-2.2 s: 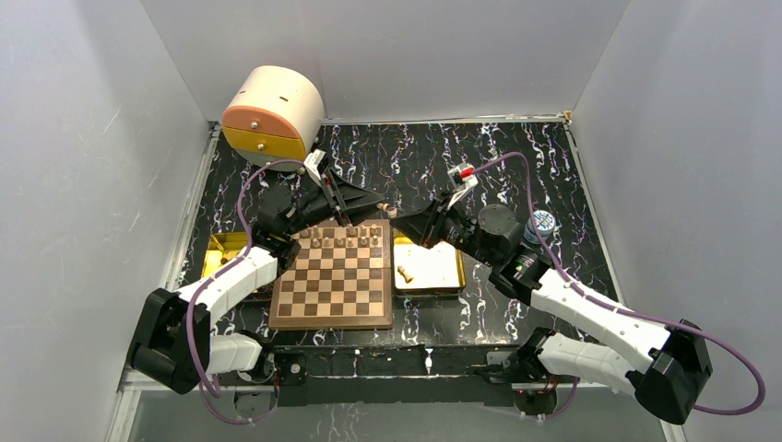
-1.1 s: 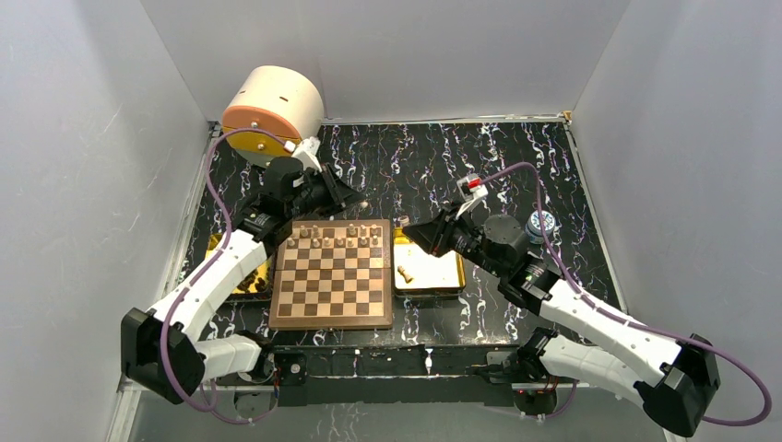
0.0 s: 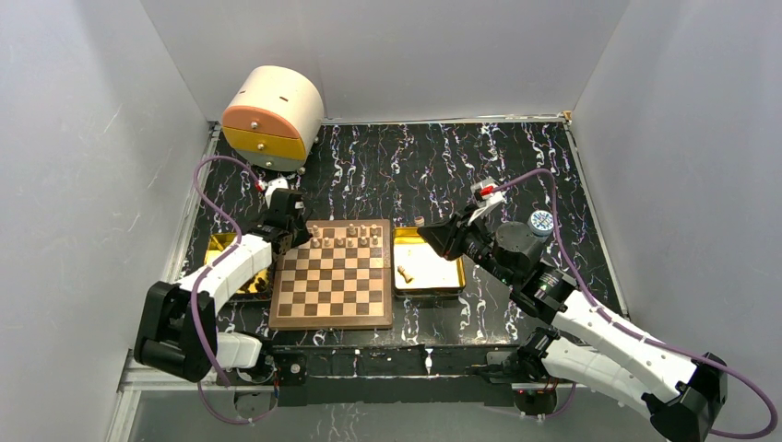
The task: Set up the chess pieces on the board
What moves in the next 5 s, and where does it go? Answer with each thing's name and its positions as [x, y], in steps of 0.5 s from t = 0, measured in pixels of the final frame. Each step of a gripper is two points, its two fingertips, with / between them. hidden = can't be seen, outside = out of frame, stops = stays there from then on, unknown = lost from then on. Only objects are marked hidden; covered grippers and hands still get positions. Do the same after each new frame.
tall light wooden chess piece: [419, 226] [419, 226] [420, 226] [421, 225] [419, 226] [408, 231] [397, 203] [390, 191] [387, 187] [386, 201] [384, 217]
robot's left gripper: [298, 235]/[301, 233] [298, 237]/[301, 236] [299, 237]/[302, 236] [298, 238]/[303, 237] [297, 235]/[308, 232] [317, 197]/[336, 193] [354, 206]/[366, 204] [366, 203]/[377, 206] [386, 201]/[393, 203] [393, 208]/[394, 209] [385, 226]/[387, 227]
robot's right gripper: [420, 227]/[423, 226] [419, 228]/[422, 226] [420, 227]/[423, 225] [421, 225]/[425, 224] [421, 226]/[424, 224] [407, 232]/[411, 232] [394, 201]/[396, 202] [388, 188]/[389, 190] [386, 185]/[387, 187] [390, 197]/[392, 200] [404, 228]/[419, 214]

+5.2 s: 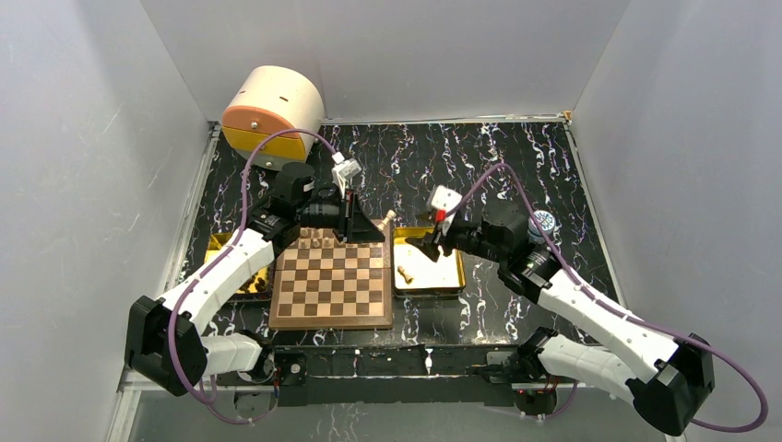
tall light wooden chess piece: [384, 223] [382, 234] [381, 236] [380, 228] [376, 218] hidden hidden hidden hidden [328, 231] [328, 231]
robot's left gripper: [384, 237]/[385, 238] [380, 250]/[381, 251] [381, 251]/[382, 251] [371, 225]/[382, 229] [370, 206]/[378, 211] [374, 209]/[376, 210] [355, 202]/[359, 203] [325, 210]/[330, 210] [326, 217]/[331, 217] [330, 219]/[335, 219] [335, 219]/[339, 219]
robot's right gripper: [405, 237]/[415, 216] [394, 230]/[394, 209] [385, 238]/[383, 229] [384, 235]/[385, 228] [372, 222]/[375, 215] [367, 218]/[371, 213] [379, 249]/[398, 222] [399, 255]/[420, 227] stops

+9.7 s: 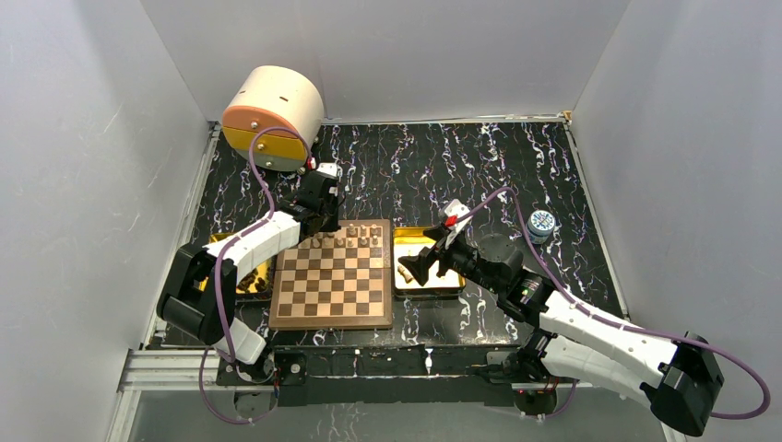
tall light wooden chess piece: [404, 274] [404, 274] [404, 274] [404, 274] [404, 274] [405, 269] [405, 262] [401, 252] [390, 241] [387, 234] [385, 227]
robot's left gripper: [327, 221]/[332, 222] [325, 221]/[330, 221] [319, 225]/[332, 226] [316, 198]/[337, 200] [308, 205]/[328, 208] [306, 203]/[328, 206] [309, 204]/[330, 208] [346, 210]/[361, 212] [378, 222]/[387, 222] [385, 231]/[390, 230] [383, 225]/[386, 225]
robot's right gripper: [399, 256]/[422, 232] [399, 256]/[422, 232] [399, 252]/[424, 232] [404, 255]/[415, 249] [403, 273]/[411, 268] [403, 274]/[410, 270] [408, 266]/[411, 264] [398, 251]/[401, 249] [387, 239]/[390, 236] [385, 235]/[387, 232] [380, 242]/[393, 225]

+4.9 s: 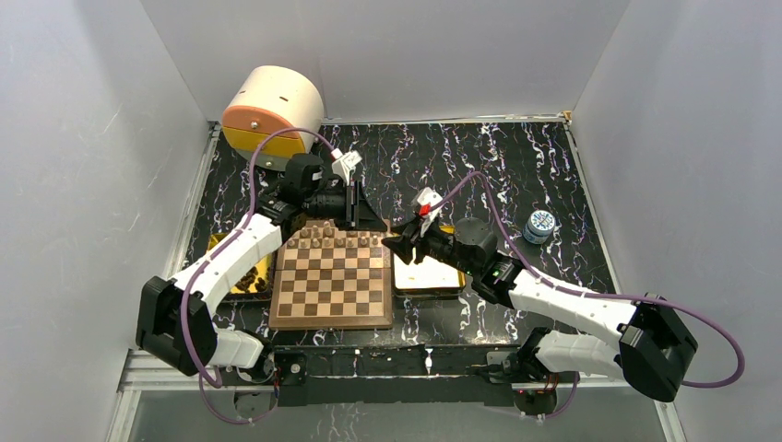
tall light wooden chess piece: [387, 230] [369, 215] hidden hidden [340, 225] [340, 228] [340, 231] [340, 231] [340, 231] [340, 231] hidden
robot's left gripper: [384, 228]/[387, 227] [367, 210]/[371, 210] [340, 203]/[345, 203] [337, 216]/[342, 217] [338, 221]/[343, 221] [339, 221]/[344, 222] [339, 222]/[345, 223] [337, 223]/[346, 224] [338, 196]/[350, 198] [326, 184]/[358, 187] [327, 217]/[356, 219]
robot's right gripper: [382, 238]/[390, 227] [391, 258]/[413, 233] [400, 256]/[423, 232] [401, 254]/[425, 230] [401, 254]/[425, 230] [401, 254]/[425, 230] [401, 254]/[425, 230] [401, 253]/[425, 230] [404, 254]/[430, 236] [415, 238]/[447, 232] [424, 234]/[458, 234]

